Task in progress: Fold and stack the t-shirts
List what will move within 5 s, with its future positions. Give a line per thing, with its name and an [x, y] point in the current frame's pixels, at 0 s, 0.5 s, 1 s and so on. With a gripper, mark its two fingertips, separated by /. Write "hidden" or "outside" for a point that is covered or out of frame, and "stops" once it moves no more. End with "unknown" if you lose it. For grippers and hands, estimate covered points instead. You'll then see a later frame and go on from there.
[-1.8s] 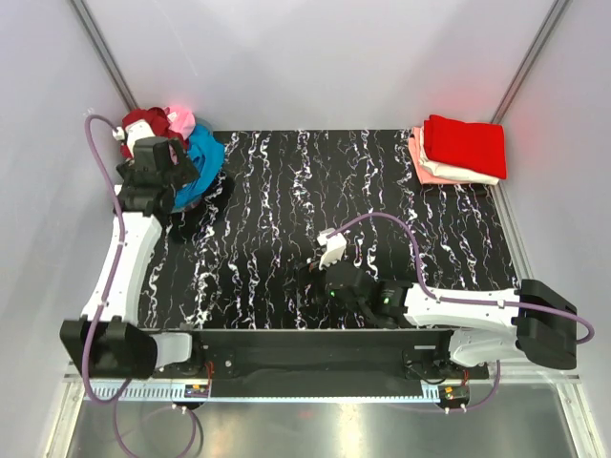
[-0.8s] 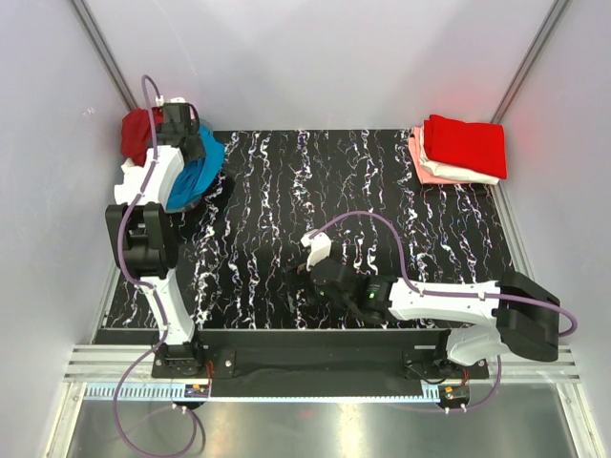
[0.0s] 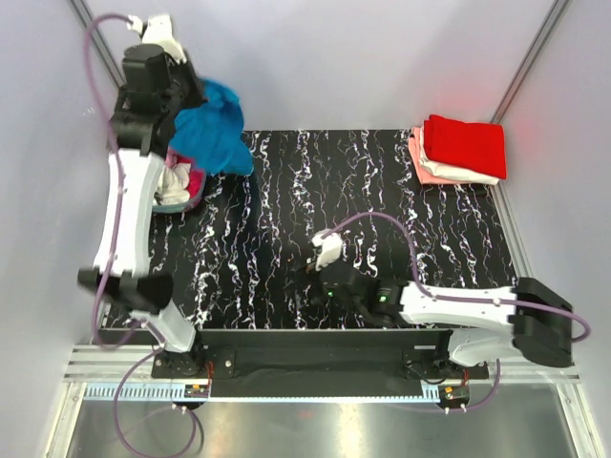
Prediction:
blue t-shirt: [210, 132] [297, 251] [321, 283] [321, 283] [321, 283] [321, 283] [321, 283] [318, 283] stops
robot's left gripper: [202, 83]/[202, 83] [199, 199]/[232, 197] [214, 259]/[239, 254] [264, 309]/[288, 312] [296, 311]/[321, 316] [301, 316]/[318, 320] [309, 317]/[309, 317] [250, 290]/[250, 290] [237, 301]/[237, 301] stops
robot's right gripper: [287, 288]/[315, 275] [362, 259]/[386, 258] [353, 279]/[382, 278] [350, 283]/[379, 284] [353, 281]/[381, 284] [353, 281]/[381, 285] [355, 280]/[383, 285] [359, 215]/[391, 222] [335, 214]/[362, 214] [337, 212]/[355, 212] [343, 212]/[348, 212]

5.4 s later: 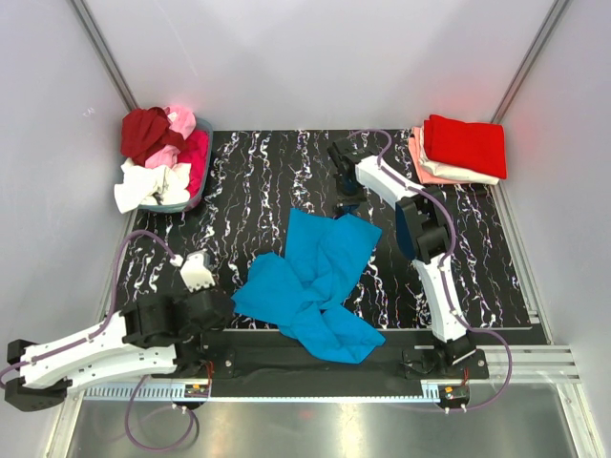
blue t-shirt: [315, 284] [331, 274] [351, 261] [365, 253] [365, 285] [377, 320] [377, 320] [377, 320] [376, 319] [375, 318] [356, 300]
robot's left gripper: [233, 303]/[233, 303] [202, 263]/[202, 263] [124, 207]/[124, 207] [58, 171]/[58, 171] [216, 105]/[227, 106] [231, 188]/[259, 186] [245, 259]/[268, 255] [274, 254]/[285, 252] [276, 255]/[287, 253] [274, 260]/[275, 260] [251, 217]/[251, 217]
robot's right gripper: [349, 212]/[349, 212] [373, 160]/[373, 160] [464, 157]/[464, 157] [589, 160]/[589, 160] [424, 142]/[424, 142] [414, 201]/[443, 208] [423, 178]/[456, 192] [419, 198]/[452, 212] [420, 204]/[452, 219] stops

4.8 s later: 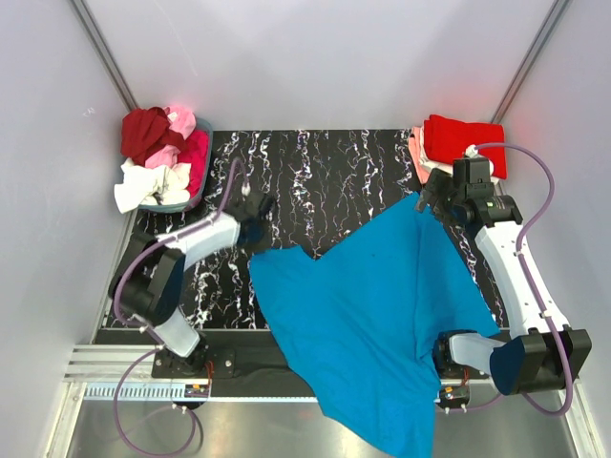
blue t-shirt: [373, 318] [330, 271] [323, 258] stops
robot's left gripper: [261, 251]/[261, 251] [254, 171]/[254, 171] [235, 170]/[261, 171] [249, 276]/[275, 274] [236, 277]/[262, 270] [218, 256]/[245, 251] [236, 259]/[264, 256] [259, 355]/[284, 362] [270, 377]/[281, 380] [275, 375]/[275, 375] [248, 347]/[248, 347]
robot's right gripper: [418, 206]/[450, 220] [410, 212]/[441, 226] [400, 219]/[429, 233] [371, 253]/[398, 266] [382, 261]/[396, 285] [398, 255]/[418, 277] [426, 234]/[449, 258] [410, 242]/[432, 264] [408, 246]/[430, 269] [405, 251]/[427, 274] [389, 299]/[418, 317]

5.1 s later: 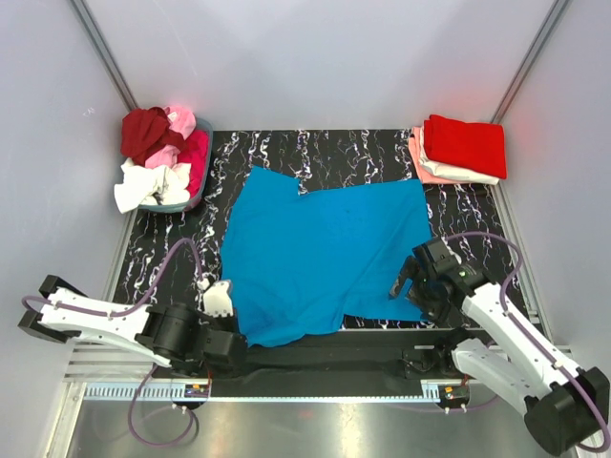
robot's left gripper: [245, 346]/[245, 346] [244, 343]/[244, 343] [250, 341]/[250, 341] [259, 342]/[259, 342] [260, 338]/[260, 338] [256, 337]/[256, 337] [256, 335]/[256, 335] [248, 323]/[248, 323] [249, 307]/[249, 307] [236, 277]/[237, 276] [245, 261]/[245, 261]
robot's right gripper: [390, 297]/[420, 315] [388, 300]/[416, 320] [388, 270]/[403, 297] [405, 284]/[425, 314] [403, 312]/[411, 328] [410, 312]/[410, 312] [411, 307]/[411, 307] [417, 301]/[417, 301] [421, 281]/[421, 281] [432, 269]/[432, 269] [411, 256]/[428, 279]

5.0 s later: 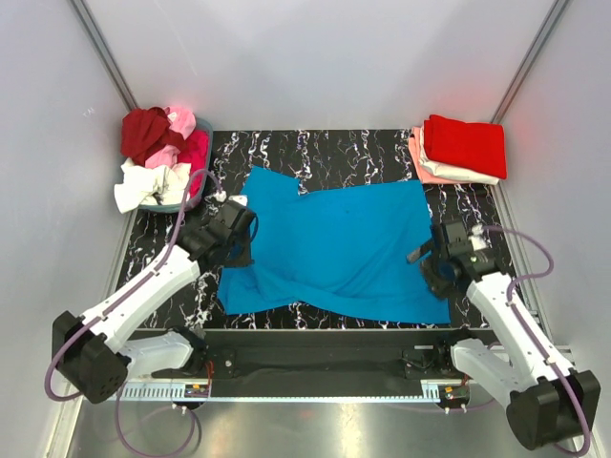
robot's left gripper: [246, 260]/[246, 260] [219, 258]/[219, 258] [208, 253]/[208, 253] [212, 251]/[212, 251] [215, 257]/[215, 257] [218, 281]/[218, 281] [226, 272]/[226, 272] [237, 239]/[237, 239] [240, 233]/[240, 233] [242, 225]/[246, 224] [206, 217]/[231, 211]
robot's right gripper: [409, 262]/[427, 287] [409, 296]/[425, 317] [405, 309]/[417, 324] [412, 312]/[412, 312] [427, 284]/[427, 284] [447, 286]/[447, 286] [444, 292]/[444, 292] [438, 279]/[438, 279] [440, 273]/[440, 273] [441, 269]/[446, 279] [450, 217]/[467, 245]

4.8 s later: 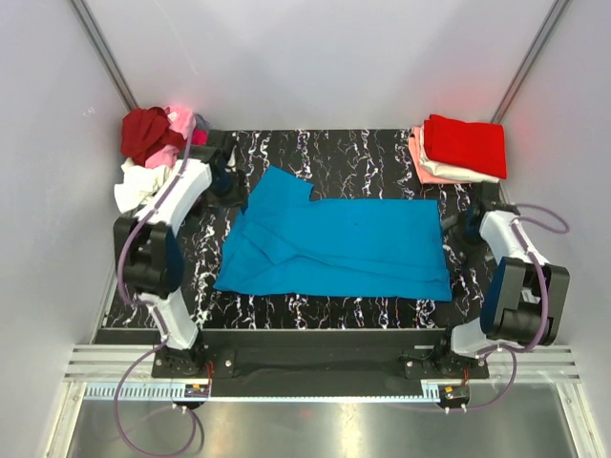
robot's left gripper: [220, 215]/[243, 213] [212, 285]/[234, 275] [222, 286]/[238, 275] [228, 271]/[229, 270] [224, 269]/[225, 269] [228, 284]/[229, 283] [222, 275]/[238, 263] [234, 245]/[254, 237] [261, 178]/[278, 172] [261, 179]/[281, 176] [268, 182]/[277, 181]
robot's right gripper: [444, 237]/[459, 265] [428, 249]/[446, 277] [414, 282]/[427, 306] [421, 292]/[426, 301] [428, 290]/[428, 290] [437, 285]/[438, 287] [429, 267]/[437, 281] [419, 236]/[431, 249] [396, 243]/[414, 261] [394, 235]/[412, 253] [393, 235]/[411, 253]

